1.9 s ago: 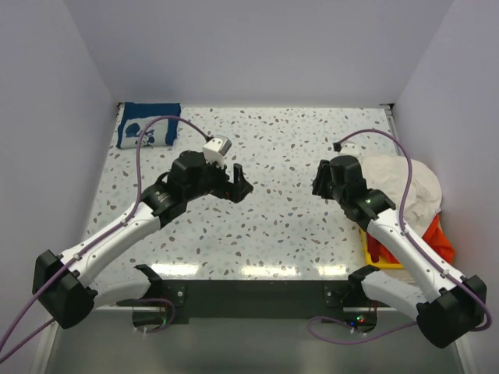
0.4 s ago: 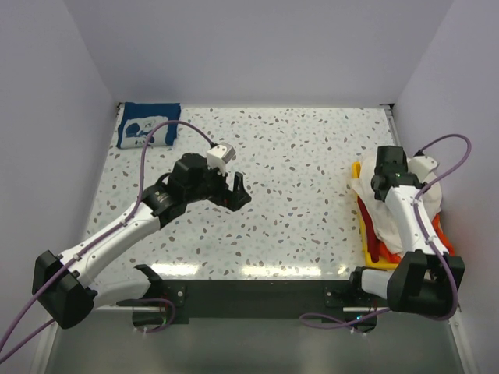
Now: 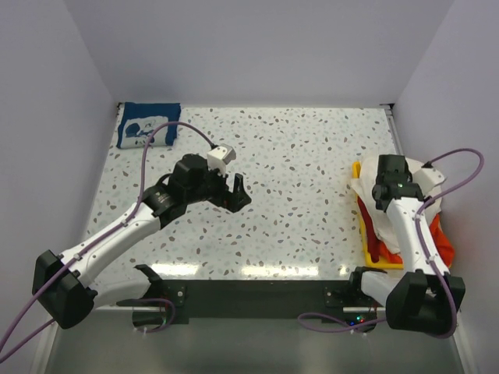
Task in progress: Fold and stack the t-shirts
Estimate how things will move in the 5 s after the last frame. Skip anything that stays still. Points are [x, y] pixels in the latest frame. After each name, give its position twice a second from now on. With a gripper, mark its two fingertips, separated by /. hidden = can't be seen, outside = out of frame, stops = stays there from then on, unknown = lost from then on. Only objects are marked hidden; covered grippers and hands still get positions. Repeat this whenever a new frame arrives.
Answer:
cream t-shirt: [400, 195] [400, 195] [370, 163] [292, 150] [261, 159] stops
robot's left gripper: [229, 188]/[250, 200] [229, 188]/[250, 200] [222, 180]/[245, 190] [202, 167]/[228, 169] [204, 188]/[228, 186] [215, 190]/[232, 186] [227, 181]/[239, 179] [229, 171]/[240, 170] [205, 165]/[218, 162] [196, 165]/[210, 161] [199, 183]/[214, 178]
robot's right gripper: [398, 198]/[411, 215] [400, 205]/[400, 205] [361, 103]/[361, 103] [290, 72]/[291, 72] [293, 163]/[307, 167] [259, 192]/[273, 192] [255, 192]/[268, 192] [249, 192]/[262, 191] [228, 187]/[238, 185] [241, 183]/[241, 183] [268, 156]/[268, 156]

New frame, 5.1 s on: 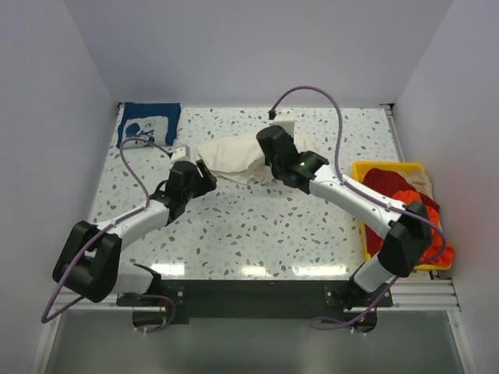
cream t-shirt: [258, 158] [278, 156] [286, 155] [288, 154] [287, 154] [281, 150] [275, 147] [270, 155] [257, 127] [242, 90] [256, 137]
robot's left gripper: [200, 184]/[215, 179] [208, 181]/[226, 176] [215, 159]/[232, 155] [228, 159]/[243, 160] [232, 158]/[247, 161] [236, 144]/[236, 144] [198, 112]/[198, 112] [173, 83]/[173, 83] [200, 56]/[200, 56] [142, 3]/[142, 3] [171, 170]/[183, 164]
robot's right gripper: [275, 149]/[275, 149] [314, 102]/[314, 102] [326, 82]/[326, 82] [327, 80]/[327, 80] [326, 81]/[326, 81] [329, 81]/[329, 81] [358, 80]/[358, 80] [400, 71]/[400, 71] [307, 48]/[307, 48] [358, 6]/[358, 6] [311, 198]/[328, 204]

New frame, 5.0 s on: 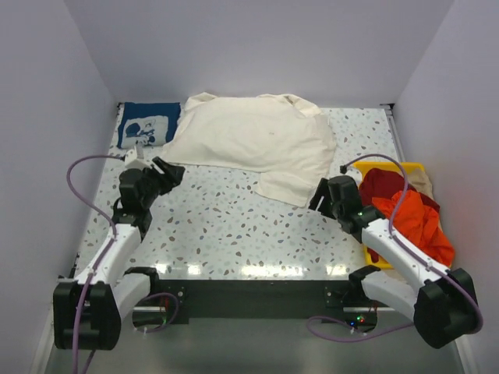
robot's left gripper: [170, 174]/[182, 168] [160, 182]/[171, 173] [158, 162]/[166, 153] [157, 171]/[165, 162] [163, 164]/[163, 164] [158, 162]/[158, 162] [159, 163]/[159, 163] [160, 163]/[160, 163] [162, 163]/[162, 163] [155, 126]/[155, 126] [97, 67]/[97, 67]
robot's right gripper: [311, 200]/[329, 207] [304, 189]/[322, 196] [307, 187]/[325, 194] [314, 181]/[331, 189] [314, 184]/[331, 192] [321, 175]/[334, 183] [324, 174]/[333, 180] [325, 177]/[334, 183] [328, 179]/[328, 179] [346, 124]/[346, 124] [408, 81]/[408, 81]

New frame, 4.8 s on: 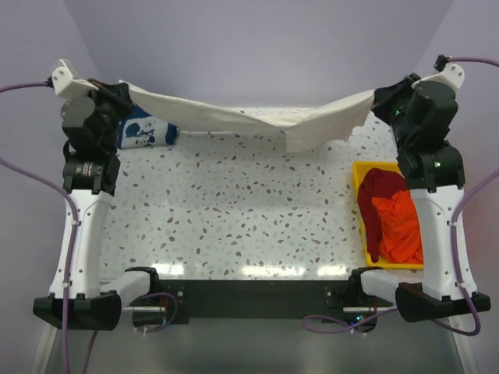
cream t-shirt: [256, 119] [263, 155] [249, 143] [245, 89] [249, 117] [249, 144] [252, 153] [254, 160] stops
robot's left gripper: [124, 84]/[124, 84] [79, 55]/[79, 55] [125, 39]/[125, 39] [97, 8]/[97, 8] [144, 125]/[144, 125] [152, 174]/[152, 174] [148, 189]/[148, 189] [152, 200]/[152, 200] [159, 193]/[159, 193] [158, 188]/[158, 188] [160, 187]/[160, 187]
robot's right gripper: [380, 90]/[380, 90] [438, 69]/[438, 69] [364, 41]/[364, 41] [360, 15]/[360, 15] [335, 120]/[335, 120] [327, 179]/[327, 179] [341, 186]/[341, 186] [339, 194]/[347, 197] [318, 211]/[325, 213] [298, 226]/[305, 227] [299, 220]/[308, 222]

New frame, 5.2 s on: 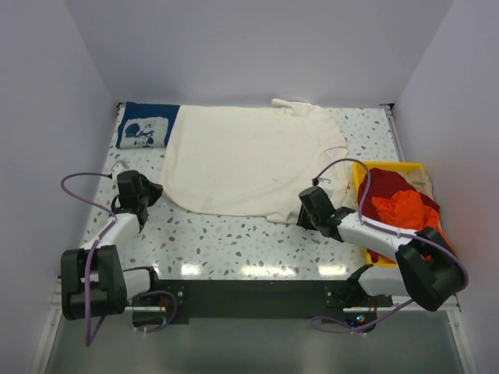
robot's right gripper: [300, 219]/[306, 221] [308, 220]/[308, 220] [290, 222]/[297, 221] [283, 222]/[295, 219] [290, 219]/[291, 218] [291, 215]/[294, 214] [309, 224]/[323, 226] [314, 229]/[325, 236] [322, 227]/[323, 228] [337, 213]/[337, 213] [340, 211]/[340, 211]

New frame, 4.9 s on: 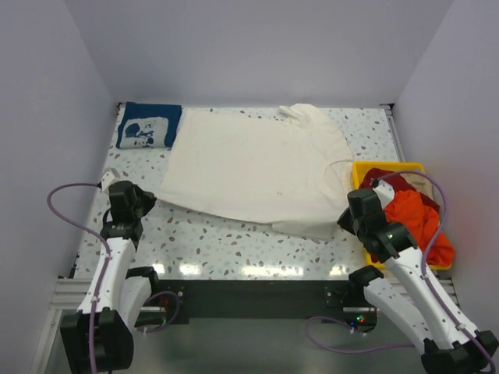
cream t-shirt: [260, 170] [260, 164] [260, 161] stops
robot's left gripper: [151, 194]/[151, 194] [164, 168]/[164, 168] [167, 161]/[167, 161] [168, 164]/[168, 164] [162, 160]/[170, 152] [174, 176]/[181, 170] [175, 171]/[181, 165] [175, 172]/[181, 166] [177, 175]/[183, 169] [178, 172]/[184, 167] [169, 160]/[175, 154]
robot's right gripper: [342, 216]/[342, 216] [337, 194]/[337, 194] [336, 181]/[336, 181] [338, 179]/[338, 179] [329, 168]/[343, 176] [321, 206]/[335, 213] [320, 211]/[331, 218] [323, 209]/[323, 209] [315, 165]/[315, 165] [313, 152]/[313, 152] [311, 153]/[311, 153]

